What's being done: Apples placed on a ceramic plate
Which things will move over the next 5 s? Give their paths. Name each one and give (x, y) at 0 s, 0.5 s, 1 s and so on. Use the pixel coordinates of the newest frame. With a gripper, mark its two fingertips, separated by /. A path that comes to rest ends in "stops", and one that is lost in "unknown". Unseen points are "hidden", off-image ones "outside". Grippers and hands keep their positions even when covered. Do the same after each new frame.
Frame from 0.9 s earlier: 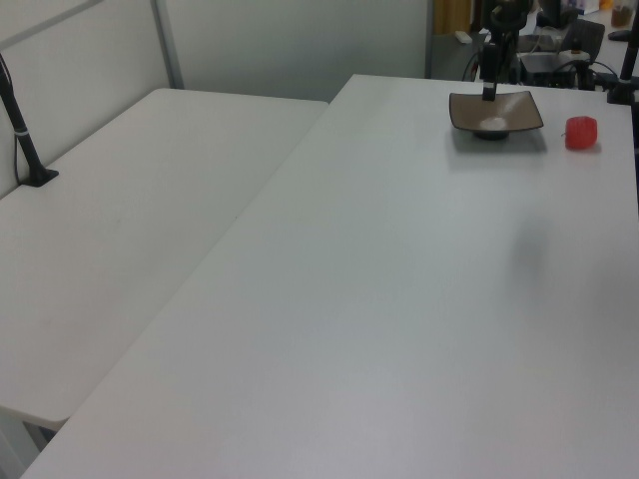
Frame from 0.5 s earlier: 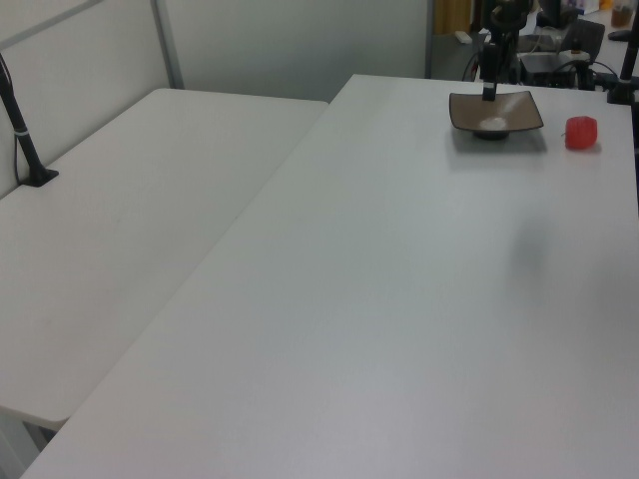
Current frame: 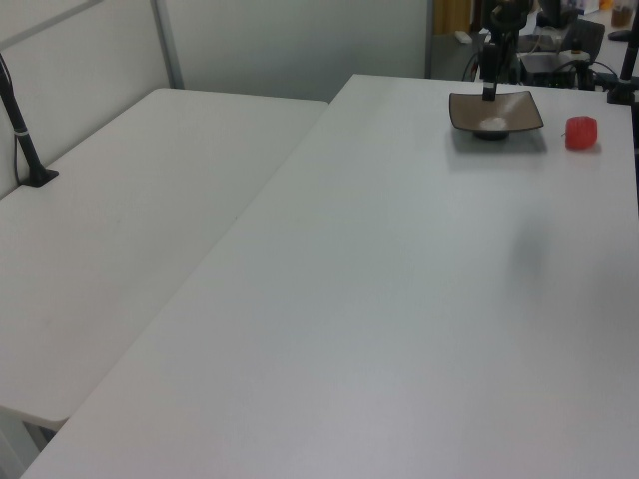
red apple: (581, 133) (581, 133) (581, 133) (581, 133) (581, 133) (581, 133) (578, 117) (555, 95) (510, 106) (505, 109) (499, 113)
gripper: (501, 83)/(489, 101) (517, 74)/(502, 93) (557, 71)/(547, 92) (579, 86)/(570, 108) (583, 105)/(578, 127) (582, 116)/(579, 139) (582, 112)/(580, 131) (567, 73)/(561, 89) (542, 67)/(530, 85) (534, 66)/(521, 86) (539, 56)/(525, 73)

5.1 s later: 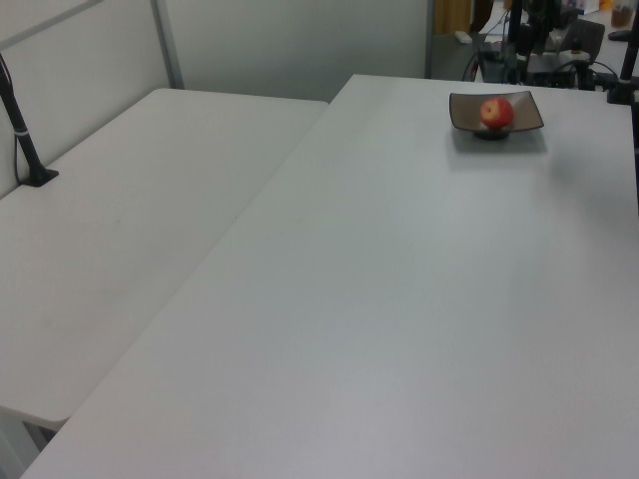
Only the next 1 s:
gripper: (537, 55)/(521, 70) (533, 52)/(517, 63) (505, 85)/(492, 99)

